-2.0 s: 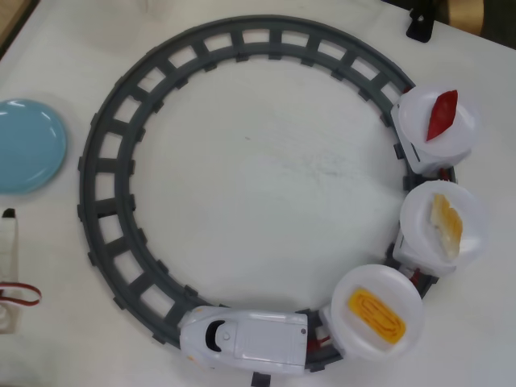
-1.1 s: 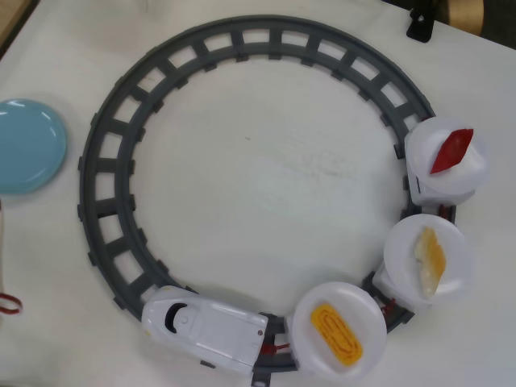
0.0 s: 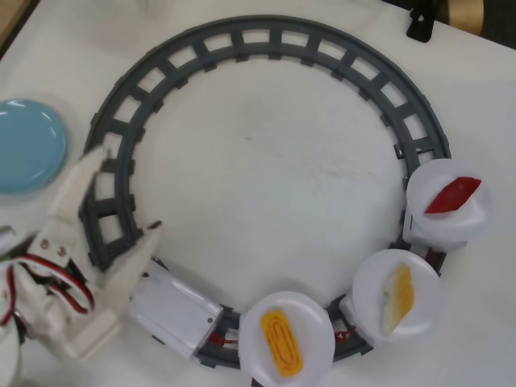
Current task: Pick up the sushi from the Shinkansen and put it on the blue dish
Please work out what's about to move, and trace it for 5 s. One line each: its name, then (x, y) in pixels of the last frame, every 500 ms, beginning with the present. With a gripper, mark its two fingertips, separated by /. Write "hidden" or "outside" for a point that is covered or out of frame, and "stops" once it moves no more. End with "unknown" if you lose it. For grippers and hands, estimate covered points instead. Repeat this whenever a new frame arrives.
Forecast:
yellow and white sushi: (398, 298) (377, 311) (356, 324) (335, 331) (311, 336) (288, 338) (265, 337) (241, 335) (223, 329) (204, 322) (202, 300)
white toy train engine: (164, 306) (149, 289) (133, 273) (121, 254) (113, 235) (106, 215) (101, 195) (99, 174) (101, 158) (102, 142) (106, 129)
orange egg sushi: (281, 343) (255, 340) (229, 337) (205, 330) (184, 319) (162, 305) (143, 291) (126, 274) (115, 257) (105, 239) (98, 223)
red tuna sushi: (452, 195) (447, 216) (441, 238) (431, 256) (419, 274) (405, 292) (388, 306) (368, 318) (348, 326) (329, 334) (311, 339)
train car with white plate: (287, 339) (262, 338) (236, 337) (213, 331) (192, 322) (172, 309) (153, 296) (135, 280) (124, 264) (113, 248) (106, 233)
train car with white plate: (396, 297) (377, 309) (357, 322) (336, 330) (314, 336) (290, 339) (266, 339) (243, 337) (224, 332) (205, 326) (188, 319)
train car with white plate: (447, 202) (441, 223) (435, 244) (426, 261) (414, 278) (399, 295) (382, 308) (363, 319) (344, 327) (325, 334) (307, 338)
white robot gripper: (108, 149)/(160, 223) (131, 189)/(182, 263) (155, 229)/(205, 303) (130, 265)/(175, 331) (185, 285)/(219, 355) (205, 304)/(235, 372) (216, 313)/(245, 376) (226, 313)/(246, 363) (213, 312)/(229, 349) (199, 311)/(212, 334) (193, 290)/(207, 310)

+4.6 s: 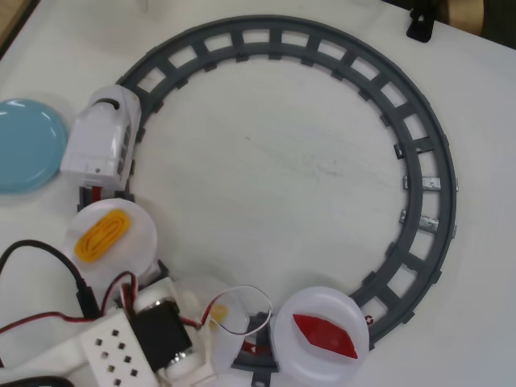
yellow and white sushi: (201, 321) (187, 285) (102, 215) (0, 177) hidden hidden (0, 137) (0, 143) (0, 146) (0, 145) (0, 150)
white toy train engine: (102, 139) (107, 125) (116, 107) (126, 93) (138, 79) (152, 67) (168, 55) (185, 44) (203, 35) (222, 29) (241, 26)
orange egg sushi: (102, 235) (96, 218) (90, 196) (88, 175) (88, 154) (91, 132) (97, 113) (106, 94) (116, 76) (129, 60) (144, 47)
red tuna sushi: (325, 335) (306, 339) (281, 342) (256, 342) (231, 337) (206, 329) (183, 318) (162, 305) (143, 290) (126, 272) (114, 253)
train car with white plate: (111, 244) (105, 229) (97, 208) (94, 189) (94, 168) (96, 148) (101, 129) (109, 111) (120, 93) (132, 78) (146, 65)
train car with white plate: (201, 325) (183, 317) (161, 303) (145, 288) (129, 271) (116, 252) (106, 232) (99, 212) (95, 191) (94, 171) (97, 151)
train car with white plate: (321, 335) (302, 338) (277, 340) (253, 340) (228, 335) (205, 327) (184, 317) (164, 304) (146, 290) (130, 273) (118, 255)
white robot gripper: (197, 310)/(209, 331) (178, 276)/(192, 296) (114, 219)/(133, 238) outside outside outside (0, 141)/(6, 151) (0, 146)/(5, 156) (0, 146)/(4, 156) (0, 136)/(7, 152) (0, 129)/(14, 156)

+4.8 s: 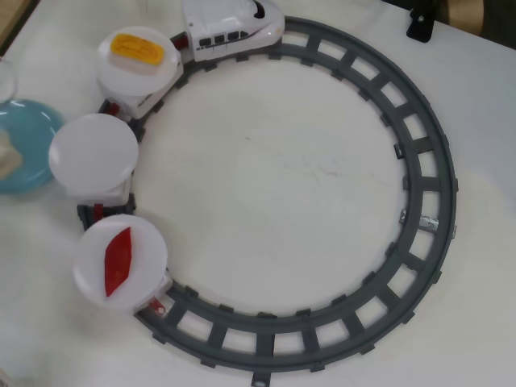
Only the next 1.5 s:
white toy train engine: (233, 26) (252, 25) (271, 25) (283, 24)
orange egg sushi: (137, 52) (153, 39) (170, 27) (180, 19)
red tuna sushi: (118, 261) (108, 240) (99, 219) (93, 206)
train car with white plate: (139, 69) (155, 57) (170, 45) (179, 38)
train car with white plate: (94, 159) (101, 140) (107, 122) (110, 110)
train car with white plate: (122, 263) (112, 243) (103, 223) (98, 211)

